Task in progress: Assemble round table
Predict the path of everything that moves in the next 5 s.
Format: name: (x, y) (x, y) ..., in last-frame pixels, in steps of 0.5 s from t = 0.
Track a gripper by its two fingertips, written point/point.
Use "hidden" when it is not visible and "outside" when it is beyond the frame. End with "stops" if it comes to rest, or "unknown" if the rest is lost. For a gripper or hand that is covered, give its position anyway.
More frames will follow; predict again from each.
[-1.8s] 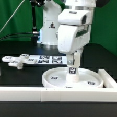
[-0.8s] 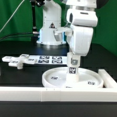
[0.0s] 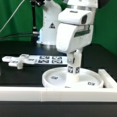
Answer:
white cylindrical table leg: (74, 64) (74, 63) (74, 63) (74, 63) (73, 63) (73, 63) (73, 63) (73, 63) (72, 63) (72, 63) (71, 63)
white round tabletop: (73, 80) (73, 79) (73, 79) (72, 78) (72, 78) (72, 78) (72, 79) (72, 79) (72, 78) (71, 78) (71, 78)
gripper: (71, 63)/(76, 60) (69, 61)/(78, 60) (68, 60)/(80, 60) (68, 59)/(80, 61) (68, 59)/(79, 62) (70, 59)/(78, 62) (66, 58)/(85, 60) (66, 56)/(84, 58) (60, 59)/(80, 60) (58, 60)/(77, 59) (46, 60)/(65, 59)

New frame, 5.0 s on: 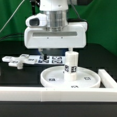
gripper: (46, 60)/(65, 59) (44, 59)/(63, 59) (25, 56)/(43, 55) (21, 57)/(38, 55) (13, 55)/(30, 54) (9, 57)/(25, 56) (9, 59)/(25, 57) (10, 60)/(26, 58) (10, 60)/(26, 58) (10, 61)/(26, 59) (13, 61)/(24, 59)

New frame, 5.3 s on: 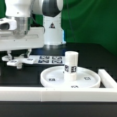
white cross-shaped table base: (19, 61) (33, 52) (57, 43) (66, 41) (70, 41) (73, 40) (73, 42) (73, 44) (73, 46) (72, 47) (72, 50)
gripper: (13, 61)/(24, 59) (24, 52)/(35, 51) (51, 41)/(63, 41) (58, 38)/(70, 38) (60, 38)/(72, 37) (66, 39)/(79, 38) (68, 41)/(80, 40) (66, 43)/(79, 43) (65, 45)/(78, 44) (65, 45)/(77, 45) (66, 49)/(78, 48)

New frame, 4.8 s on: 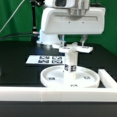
white cylindrical table leg: (71, 62) (72, 63) (72, 63) (72, 63) (72, 63) (73, 63) stops
white round tabletop: (70, 78) (71, 78) (71, 78) (71, 78) (71, 79) (72, 79) stops
white cross-shaped table base: (72, 49) (73, 50) (73, 50) (73, 50) (73, 50) (73, 51) stops
gripper: (65, 48)/(78, 48) (66, 49)/(78, 48) (66, 49)/(78, 48) (65, 49)/(79, 49) (66, 49)/(79, 50) (69, 49)/(79, 50) (72, 49)/(76, 50) (75, 49)/(73, 51) (76, 46)/(74, 50) (79, 41)/(78, 43) (77, 41)/(88, 42)

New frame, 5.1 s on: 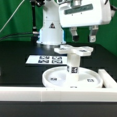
gripper: (77, 41)/(90, 41) (73, 42)/(91, 42) (70, 43)/(91, 41) (68, 43)/(88, 41) (72, 45)/(86, 43) (72, 46)/(81, 43) (74, 46)/(78, 44) (72, 50)/(76, 47) (71, 53)/(76, 49) (71, 52)/(76, 50) (68, 52)/(79, 51)

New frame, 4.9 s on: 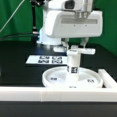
gripper: (69, 52)/(79, 50) (67, 51)/(81, 51) (67, 51)/(81, 52) (68, 51)/(80, 52) (70, 51)/(77, 53) (73, 50)/(74, 53) (75, 50)/(72, 53) (79, 41)/(79, 45) (78, 42)/(84, 46) (76, 43)/(92, 46) (73, 44)/(93, 45)

